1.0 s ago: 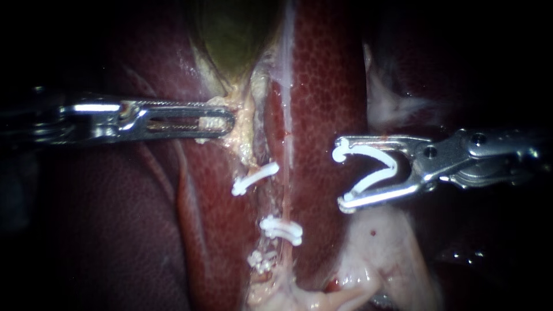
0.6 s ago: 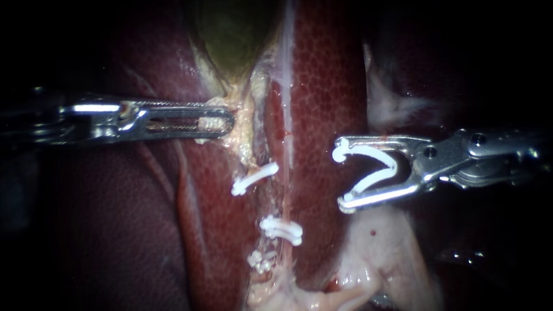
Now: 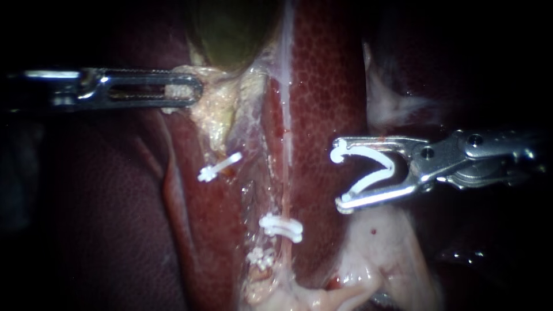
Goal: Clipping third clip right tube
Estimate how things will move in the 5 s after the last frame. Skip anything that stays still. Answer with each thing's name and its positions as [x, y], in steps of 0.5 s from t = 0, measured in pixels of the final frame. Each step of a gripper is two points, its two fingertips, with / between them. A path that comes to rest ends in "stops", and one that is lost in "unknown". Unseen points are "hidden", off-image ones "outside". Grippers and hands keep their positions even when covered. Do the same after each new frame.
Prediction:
white surgical clip: [362, 172] [359, 171] [342, 181] [323, 189] [305, 190] [289, 194] [272, 199] stops
gallbladder neck with clipped duct stump: [213, 114] [195, 102] [194, 102] [195, 105] [195, 106] [196, 108] [197, 109] stops
left gripper: [203, 86]/[201, 93] [180, 68]/[178, 76] [176, 69]/[175, 77] [178, 73]/[176, 80] [178, 74]/[176, 82] [179, 76]/[177, 84] [180, 79]/[178, 86] [180, 80]/[178, 88] stops
right gripper: [334, 142]/[337, 208] [332, 140]/[335, 207] [317, 153]/[318, 216] [302, 167]/[301, 218] [284, 171]/[284, 218] [268, 178]/[268, 222] [251, 184]/[251, 225] [251, 182]/[251, 222] [251, 181]/[251, 219] [251, 190]/[251, 215] [248, 196]/[250, 206]

